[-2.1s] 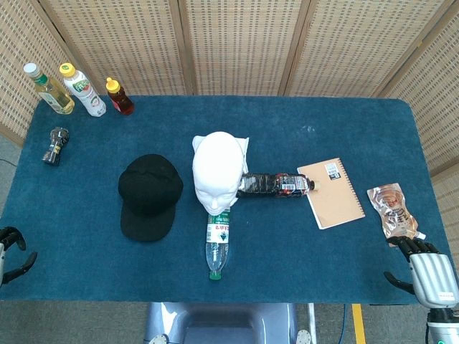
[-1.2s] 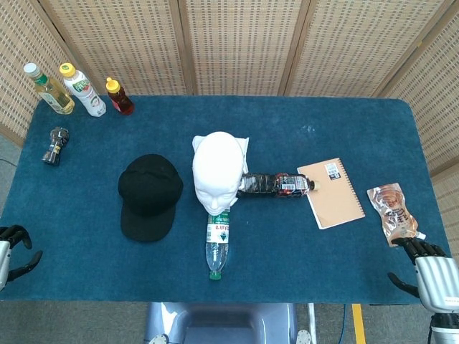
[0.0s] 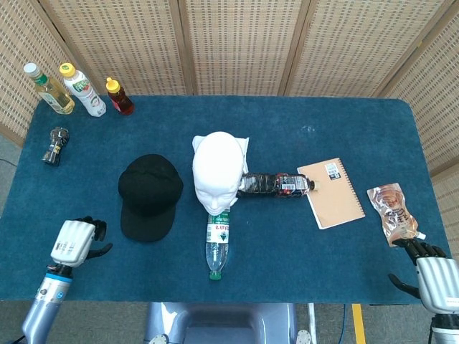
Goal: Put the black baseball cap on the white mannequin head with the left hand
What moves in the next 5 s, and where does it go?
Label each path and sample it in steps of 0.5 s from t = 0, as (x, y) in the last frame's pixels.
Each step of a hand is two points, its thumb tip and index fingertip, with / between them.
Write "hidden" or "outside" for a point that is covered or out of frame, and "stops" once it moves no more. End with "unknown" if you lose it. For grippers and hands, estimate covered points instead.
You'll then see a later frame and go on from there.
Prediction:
black baseball cap: (150, 196) (150, 196) (150, 196) (151, 196) (153, 180) (157, 158) (158, 153) (159, 153) (156, 146) (159, 124) (187, 102)
left robot hand: (111, 244)/(101, 239) (135, 246)/(127, 239) (143, 244)/(136, 236) (146, 241)/(139, 232) (150, 223)/(142, 214) (148, 192)/(140, 177) (150, 184)/(145, 165) (151, 182)/(148, 161) (144, 168)/(142, 151) (140, 147)/(138, 132) (159, 132)/(158, 112)
right robot hand: (389, 274)/(393, 242) (394, 277)/(399, 244) (399, 277)/(404, 244) (404, 277)/(411, 245) (407, 277)/(414, 244) (409, 277)/(417, 244) (412, 276)/(422, 244) (413, 276)/(423, 244) (406, 275)/(415, 243) (390, 278)/(394, 246) (378, 283)/(379, 251)

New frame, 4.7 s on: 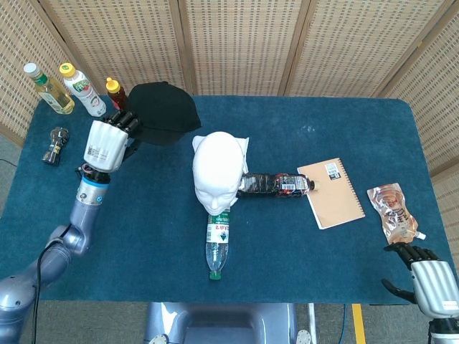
black baseball cap: (162, 113) (204, 94) (223, 126) (227, 151) (222, 161) (218, 162) (216, 164) stops
left robot hand: (141, 139)/(139, 123) (171, 128)/(171, 105) (190, 158)/(193, 138) (195, 182)/(200, 165) (190, 193)/(196, 177) (187, 195)/(192, 178) (184, 197)/(190, 177) (179, 199)/(187, 172) (160, 202)/(167, 173) (120, 211)/(122, 187) (76, 226)/(75, 209)
right robot hand: (382, 280)/(384, 249) (376, 285)/(377, 253) (380, 287)/(382, 255) (383, 287)/(385, 255) (383, 286)/(386, 255) (384, 286)/(386, 255) (384, 286)/(387, 255) (384, 286)/(386, 254) (385, 284)/(388, 252) (389, 278)/(393, 247) (395, 274)/(400, 244)

